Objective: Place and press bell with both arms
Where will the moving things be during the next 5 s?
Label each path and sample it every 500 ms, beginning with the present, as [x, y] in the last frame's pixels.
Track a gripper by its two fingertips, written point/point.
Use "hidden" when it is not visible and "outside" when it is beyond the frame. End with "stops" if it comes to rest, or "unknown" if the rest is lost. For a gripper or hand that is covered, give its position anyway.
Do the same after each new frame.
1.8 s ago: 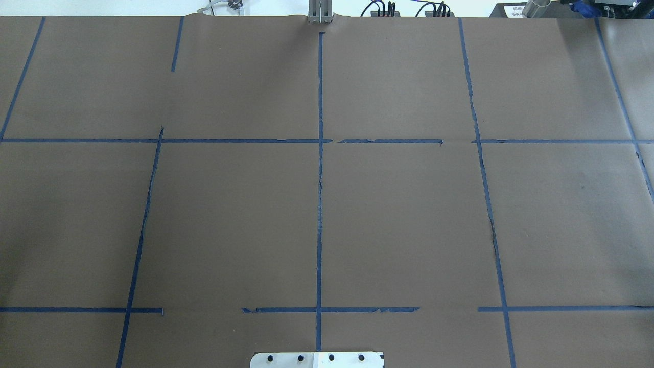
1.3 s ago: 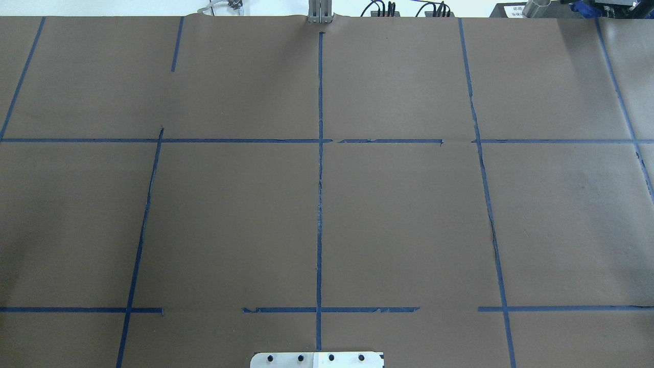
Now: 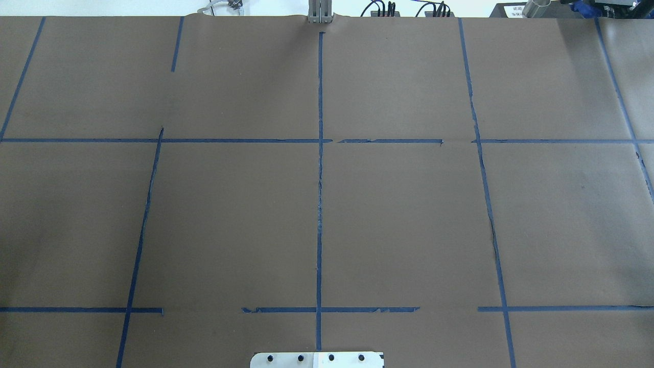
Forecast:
light blue bell: hidden [6, 278] [88, 226] [180, 176] [258, 166] [308, 165] [320, 171] stops
robot's left gripper: outside outside/[4, 288] [80, 225]/[99, 221] [176, 176]/[200, 169] [261, 157]/[286, 152] [302, 168]/[328, 163] [309, 173]/[334, 168] [309, 173]/[334, 168] [303, 167]/[338, 160] [289, 120]/[326, 109] [215, 103]/[253, 89]
robot's right gripper: outside outside outside outside outside outside outside outside outside [601, 159]/[633, 152] [473, 141]/[508, 145]

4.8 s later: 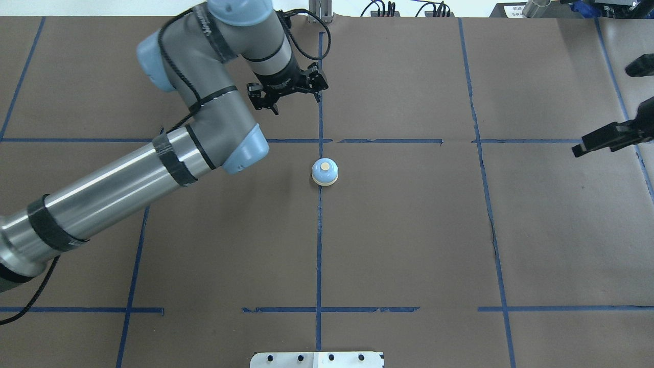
robot's left gripper: [250, 105]/[288, 92] [176, 103]/[215, 87] [134, 107]/[173, 92] [126, 111]/[165, 97] [126, 111]/[164, 97] [124, 110]/[164, 96] [120, 113]/[159, 99] [120, 115]/[159, 101] [115, 120]/[154, 107] [46, 124]/[87, 121] outside
robot's right gripper: [527, 146]/[562, 145] [400, 153]/[437, 161] [334, 162]/[357, 170] [319, 161]/[319, 161] [318, 162]/[318, 162] [321, 168]/[321, 168] [323, 172]/[323, 172] [328, 165]/[328, 165] [399, 150]/[399, 150] [529, 125]/[533, 126] outside

